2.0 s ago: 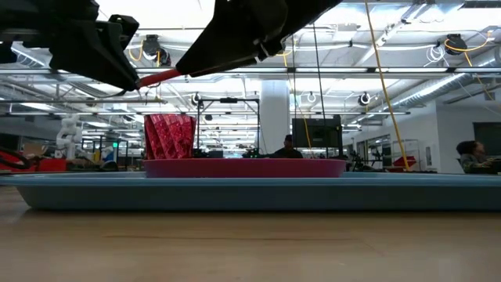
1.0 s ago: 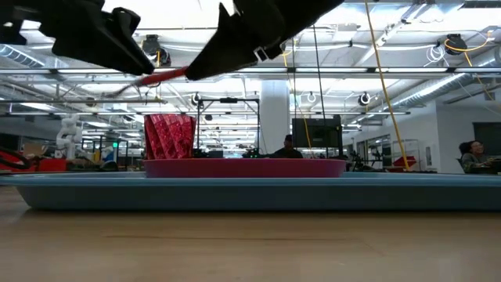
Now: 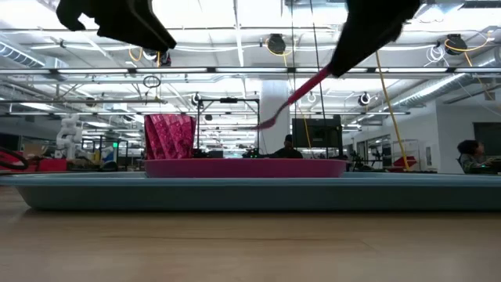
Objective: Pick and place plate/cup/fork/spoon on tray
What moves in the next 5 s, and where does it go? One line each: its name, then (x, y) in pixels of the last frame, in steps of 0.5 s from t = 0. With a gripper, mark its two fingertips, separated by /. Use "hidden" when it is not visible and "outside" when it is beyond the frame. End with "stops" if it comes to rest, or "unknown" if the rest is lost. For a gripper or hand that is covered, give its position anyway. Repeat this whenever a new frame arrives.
red-handled fork: (291, 99) (388, 96) (392, 123) (395, 150) (398, 172) hidden hidden hidden hidden hidden hidden
robot's left gripper: (176, 45)/(168, 50) (168, 65)/(163, 69) (168, 66)/(163, 69) (167, 67)/(161, 69) (163, 71)/(157, 74) (166, 68)/(160, 71) (166, 68)/(160, 71) (165, 68)/(161, 68) (165, 67)/(160, 67) (174, 56)/(170, 55) (177, 51)/(174, 49)
robot's right gripper: (336, 68)/(337, 70) (415, 70)/(419, 70) (419, 135)/(424, 136) (416, 153)/(422, 155) (411, 161)/(423, 166) (407, 173)/(409, 174) (416, 171)/(416, 171) (419, 178)/(419, 178) (390, 182)/(390, 182) (368, 160)/(368, 160) (374, 170)/(374, 170)

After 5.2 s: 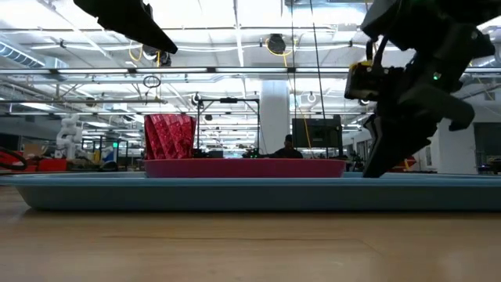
robot's right gripper: (368, 174)/(368, 174) (362, 183)/(362, 183) (359, 189)/(359, 189) (354, 161)/(354, 161) (362, 177)/(362, 177) (357, 181)/(357, 181) (352, 180)/(352, 180) (345, 176)/(345, 176) (342, 182)/(342, 182) (338, 180)/(338, 180) (315, 133)/(315, 133)

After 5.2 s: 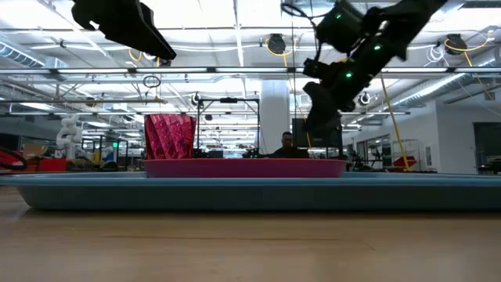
orange-handled spoon: hidden hidden hidden hidden hidden hidden (289, 147) (315, 115) (349, 108) (369, 131) (380, 162)
robot's left gripper: (176, 57)/(171, 58) (176, 61)/(173, 61) (176, 61)/(174, 61) (173, 64)/(171, 63) (173, 64)/(171, 62) (189, 43)/(186, 44) (193, 35)/(191, 37) (196, 28)/(195, 28) (192, 20)/(190, 17) outside outside
robot's right gripper: (306, 129)/(307, 129) (282, 148)/(286, 148) (277, 174)/(281, 172) (276, 174)/(279, 172) (278, 181)/(281, 179) (282, 178)/(283, 178) (281, 149)/(282, 149) (308, 109)/(310, 109) (338, 103)/(341, 104) (350, 125)/(353, 126) (373, 162)/(376, 162)

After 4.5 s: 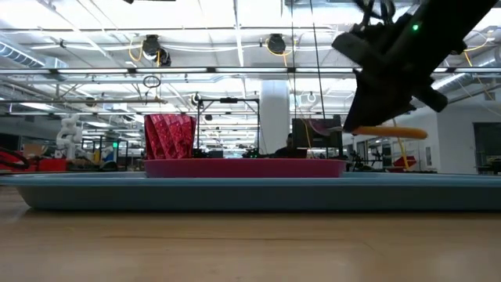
orange-handled spoon: (369, 131) (380, 162) (384, 181) (384, 185) (384, 186) (383, 186) (379, 186) (375, 186) (373, 186) stops
light blue tray: (261, 192) (261, 192) (261, 192) (262, 192) (262, 192) (261, 192) (258, 192) (254, 192) stops
robot's left gripper: outside outside outside outside outside (154, 6)/outside (163, 21)/(152, 14) (169, 28)/(161, 22) (166, 34)/(158, 28) stops
robot's right gripper: (350, 125)/(353, 126) (373, 162)/(376, 162) (390, 181)/(394, 181) (390, 179)/(406, 180) (391, 146)/(403, 146) (409, 172)/(407, 169) (410, 186)/(410, 186) (408, 178)/(408, 178) (397, 177)/(397, 177) (392, 182)/(392, 182) (375, 162)/(375, 162)

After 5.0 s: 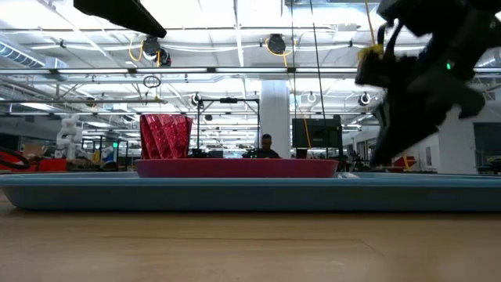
robot's left gripper: (166, 35)/(157, 30) (176, 23)/(174, 23) (158, 29)/(154, 24) (141, 40)/(140, 39) (131, 61)/(130, 61) (126, 65)/(126, 65) (129, 86)/(129, 86) (128, 83)/(128, 83) (122, 67)/(122, 67) stops
robot's right gripper: (375, 162)/(375, 162) (342, 88)/(342, 88) (336, 60)/(336, 60) (341, 85)/(341, 85) (356, 92)/(356, 92) (368, 92)/(368, 92) (371, 88)/(371, 88) (374, 87)/(374, 87) (383, 77)/(383, 77) (387, 67)/(387, 67) (390, 75)/(390, 75)

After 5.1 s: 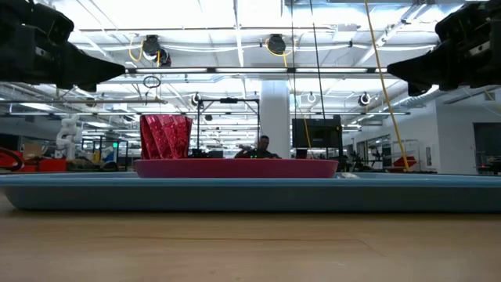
robot's left gripper: (123, 71)/(123, 71) (124, 72)/(123, 71) (118, 69)/(118, 69) (112, 66)/(112, 66) (116, 61)/(116, 61) stops

